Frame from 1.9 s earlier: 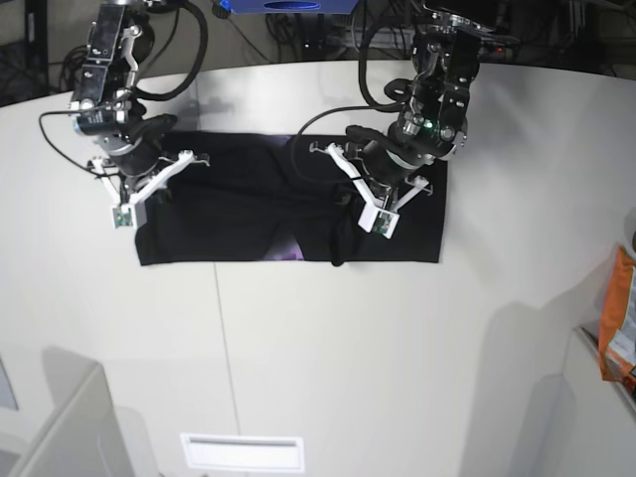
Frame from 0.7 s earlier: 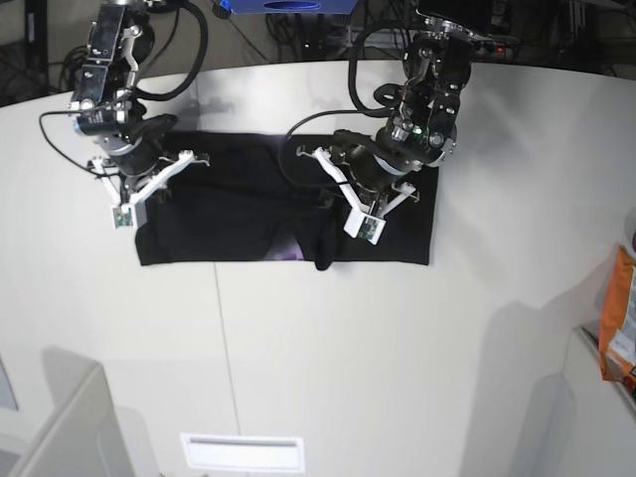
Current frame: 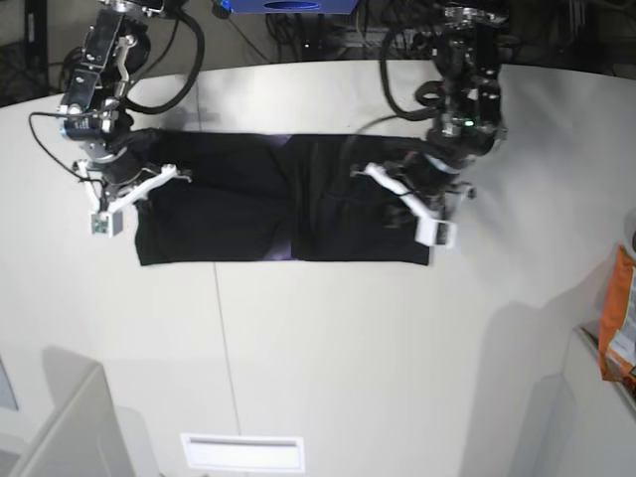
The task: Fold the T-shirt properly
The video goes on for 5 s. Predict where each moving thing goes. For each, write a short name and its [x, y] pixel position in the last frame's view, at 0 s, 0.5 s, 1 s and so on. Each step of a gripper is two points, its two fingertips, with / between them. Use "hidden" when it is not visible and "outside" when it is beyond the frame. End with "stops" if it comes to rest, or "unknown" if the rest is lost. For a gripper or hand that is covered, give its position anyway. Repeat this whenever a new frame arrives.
black T-shirt with orange and purple print: [287, 198] [287, 198] [287, 198] [287, 198] [287, 198] [287, 198] [298, 198] [316, 200] [340, 203] [353, 204] [361, 204]
robot's left gripper: [380, 223]/[379, 223] [551, 185]/[550, 185] [548, 178]/[548, 178] [506, 183]/[505, 184] [493, 188]/[492, 188] [450, 193]/[450, 193] [408, 189]/[408, 189] [414, 187]/[414, 187] [428, 183]/[428, 183] stops
robot's right gripper: [151, 216]/[151, 216] [142, 230]/[116, 217] [152, 222]/[127, 208] [176, 221]/[156, 208] [172, 223]/[156, 214] [169, 213]/[168, 211] [184, 230]/[182, 229] [259, 241]/[256, 241] [329, 245]/[326, 245] [364, 253]/[361, 252] [390, 242]/[387, 242]

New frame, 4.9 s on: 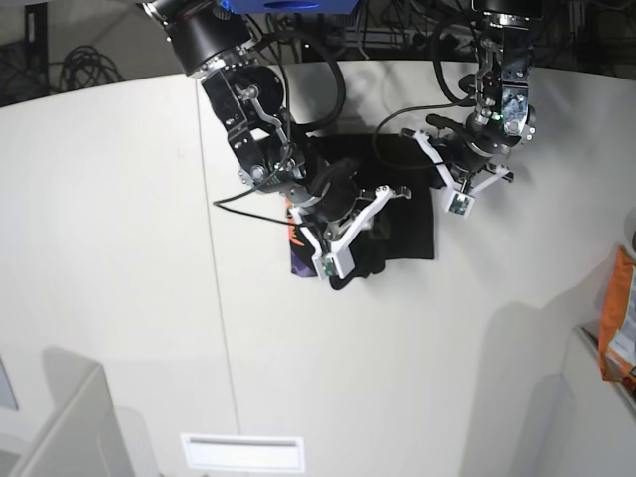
black T-shirt with orange and purple print: [361, 204] [362, 204] [363, 204] [363, 204] [364, 204] [366, 202] [367, 202] [367, 202] [369, 199] [362, 189] [343, 176]
robot's left gripper: [429, 183]/[428, 183] [430, 182]/[430, 182] [531, 170]/[531, 170] [568, 171]/[568, 171] [568, 170]/[567, 170] [547, 171]/[547, 171] [507, 198]/[461, 193] [458, 197]/[414, 198] [415, 193]/[409, 193] [409, 200]/[403, 197] [380, 204]/[376, 199]
robot's right gripper: [384, 240]/[381, 240] [387, 239]/[384, 239] [391, 236]/[378, 237] [412, 234]/[377, 237] [484, 192]/[452, 213] [422, 255]/[393, 265] [238, 259]/[237, 259] [199, 233]/[198, 232] [141, 221]/[140, 221] [108, 196]/[107, 196] [112, 183]/[111, 182]

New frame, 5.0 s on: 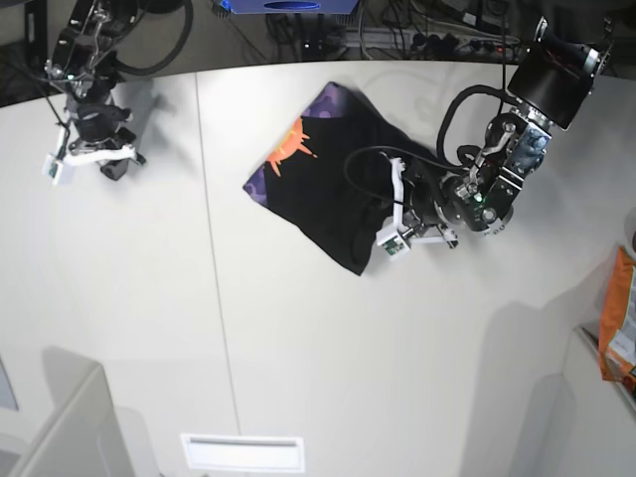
black T-shirt with orange and purple print: [343, 176] [342, 164] [333, 160] [326, 157] [327, 159] stops
robot's left gripper: [380, 204]/[376, 199] [374, 208]/[372, 201] [351, 205]/[351, 198] [329, 201]/[330, 193] [329, 235]/[332, 197] [347, 305]/[332, 255] [387, 238]/[387, 238] [415, 135]/[415, 135] [415, 20]/[415, 20] outside outside
robot's right gripper: [112, 183]/[111, 182] [120, 180]/[119, 180] [123, 171]/[122, 170] [123, 170]/[122, 169] [128, 168]/[128, 168] [127, 168]/[126, 167] [123, 153]/[122, 152] [133, 106]/[132, 106] outside outside outside

